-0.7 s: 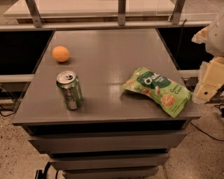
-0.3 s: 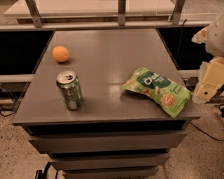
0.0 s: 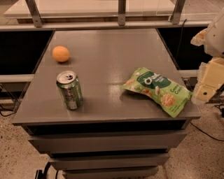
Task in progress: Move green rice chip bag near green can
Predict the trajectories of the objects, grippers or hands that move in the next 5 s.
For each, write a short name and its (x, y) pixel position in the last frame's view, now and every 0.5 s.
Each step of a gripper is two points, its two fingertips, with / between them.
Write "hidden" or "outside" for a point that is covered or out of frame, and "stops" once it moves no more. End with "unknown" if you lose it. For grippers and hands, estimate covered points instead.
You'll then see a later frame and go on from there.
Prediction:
green rice chip bag: (158, 89) (158, 89) (158, 89) (158, 89) (158, 90) (158, 90) (158, 91) (157, 89) (152, 86) (146, 72) (137, 65)
robot gripper: (197, 102)/(192, 42) (177, 106)/(176, 54) (161, 112)/(164, 66) (154, 117)/(159, 74) (150, 116)/(157, 78) (149, 110)/(155, 81) (150, 103)/(155, 84) (150, 97)/(154, 84) (147, 93)/(151, 80) (143, 78)/(146, 64) (134, 71)/(138, 56)

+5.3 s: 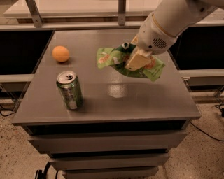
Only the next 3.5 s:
green rice chip bag: (130, 62) (114, 60) (101, 60) (93, 59) (93, 59) (94, 60) (98, 64) (97, 73)
robot gripper: (128, 68)/(131, 53) (112, 67)/(115, 53) (99, 66)/(103, 52) (92, 66)/(95, 52) (91, 66)/(95, 52) (92, 66)/(96, 53) (95, 69)/(98, 55) (93, 75)/(99, 58)

